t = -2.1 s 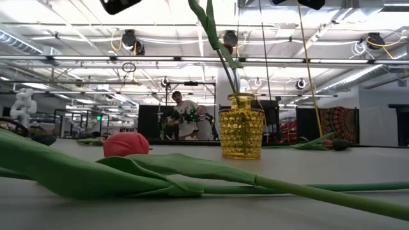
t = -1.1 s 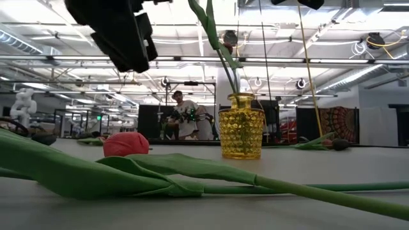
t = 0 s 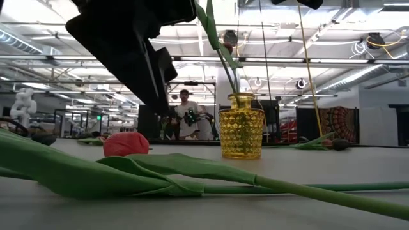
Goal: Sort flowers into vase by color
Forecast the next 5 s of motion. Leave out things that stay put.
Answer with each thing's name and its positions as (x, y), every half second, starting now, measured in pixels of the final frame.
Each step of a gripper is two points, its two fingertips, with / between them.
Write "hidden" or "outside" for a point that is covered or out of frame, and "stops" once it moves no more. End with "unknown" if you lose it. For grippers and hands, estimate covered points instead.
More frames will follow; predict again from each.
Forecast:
red tulip with green stem: (216, 171) (216, 171) (214, 170) (212, 169) (211, 166) (211, 162) (211, 158) (214, 93) (210, 40) (212, 22) (214, 19)
robot's left gripper: (160, 112)/(147, 100) (162, 139)/(147, 134) (152, 150)/(134, 147) (145, 171)/(126, 172) (141, 173)/(123, 172) (121, 175)/(119, 174) (126, 164)/(124, 164) (132, 104)/(131, 103) (133, 55)/(132, 54) (143, 39)/(142, 38) (143, 35)/(143, 34)
robot's right gripper: (273, 3)/(273, 3) (273, 3)/(273, 3) (273, 3)/(273, 3) (273, 3)/(273, 3) (273, 3)/(273, 3) (273, 3)/(273, 4) (273, 4)/(273, 4) (273, 4)/(273, 4) outside outside outside

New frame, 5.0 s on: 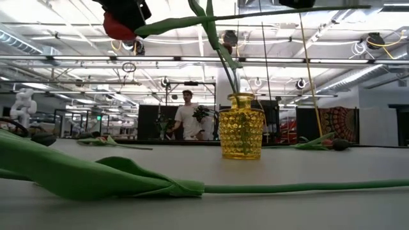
red tulip with green stem: (214, 19) (214, 6) (211, 1) (211, 1) (211, 1) (211, 1) (213, 1) (214, 7) (214, 17) (215, 16) (215, 10)
robot's left gripper: (143, 35)/(143, 34) (153, 20)/(153, 19) (155, 19)/(154, 18) (155, 19)/(154, 18) (155, 19)/(154, 18) (155, 19)/(155, 18) (156, 19)/(156, 18) (157, 20)/(154, 13) (140, 38)/(135, 26) (102, 58)/(93, 49) (86, 66)/(81, 62)
robot's right gripper: outside outside outside outside/(270, 2) outside/(279, 6) outside outside outside outside (296, 5)/(296, 6) outside

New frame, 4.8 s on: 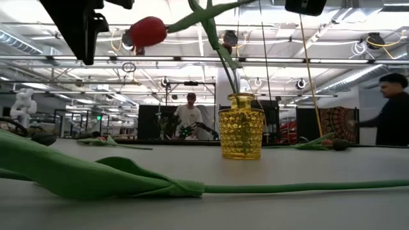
red tulip with green stem: (215, 10) hidden hidden hidden hidden hidden (266, 2) (238, 4) (215, 14) (203, 19) (198, 21)
robot's left gripper: (88, 65)/(81, 60) (91, 65)/(87, 59) (97, 63)/(96, 55) (100, 61)/(100, 52) (104, 59)/(104, 49) (104, 58)/(104, 49) (105, 58)/(105, 49) (109, 57)/(109, 46) (105, 56)/(105, 45) (103, 57)/(103, 45) (102, 56)/(101, 44)
robot's right gripper: outside outside outside outside outside outside (257, 2)/(257, 2) (234, 14)/(234, 14) (217, 24)/(217, 24) (210, 36)/(210, 36) (208, 44)/(208, 44)

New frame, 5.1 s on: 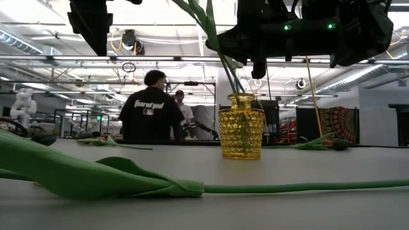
red tulip with green stem: (197, 22) (199, 34) (198, 41) (196, 46) (195, 45) (194, 51) (192, 61) stops
robot's left gripper: (101, 56)/(101, 44) (101, 56)/(101, 43) (101, 56)/(101, 43) (101, 56)/(101, 43) (101, 56)/(101, 43) (99, 57)/(99, 46) (96, 62)/(96, 52) (96, 62)/(96, 52) (97, 63)/(99, 53) (99, 62)/(100, 53) (106, 44)/(110, 37)
robot's right gripper: (207, 44)/(207, 44) (207, 52)/(207, 52) (207, 59)/(207, 59) (207, 65)/(207, 65) (207, 65)/(207, 65) (207, 64)/(208, 66) (206, 58)/(208, 61) (205, 52)/(209, 58) (206, 45)/(210, 52) (214, 26)/(217, 33) (233, 0)/(235, 8)

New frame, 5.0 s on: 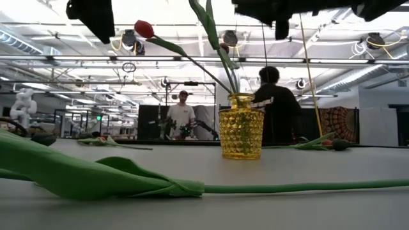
robot's left gripper: (106, 44)/(110, 37) (106, 38)/(111, 33) (120, 45)/(126, 41) (129, 43)/(134, 37) (132, 41)/(137, 35) (133, 42)/(138, 36) (144, 35)/(149, 28) (158, 9)/outside (146, 18)/(150, 9) (123, 13)/(127, 4) outside
robot's right gripper: (233, 0)/(235, 8) outside outside outside outside outside outside outside outside outside outside

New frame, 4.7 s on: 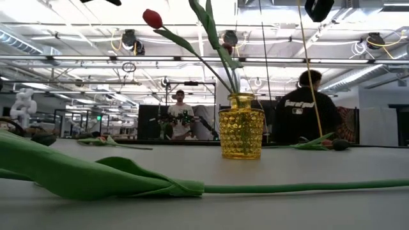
robot's left gripper: (119, 5)/outside outside outside outside outside outside outside outside outside outside outside
robot's right gripper: outside outside outside outside outside outside/(282, 28) (325, 54)/(298, 84) outside/(361, 151) outside/(356, 176) (379, 173)/(337, 174) outside/(373, 185)

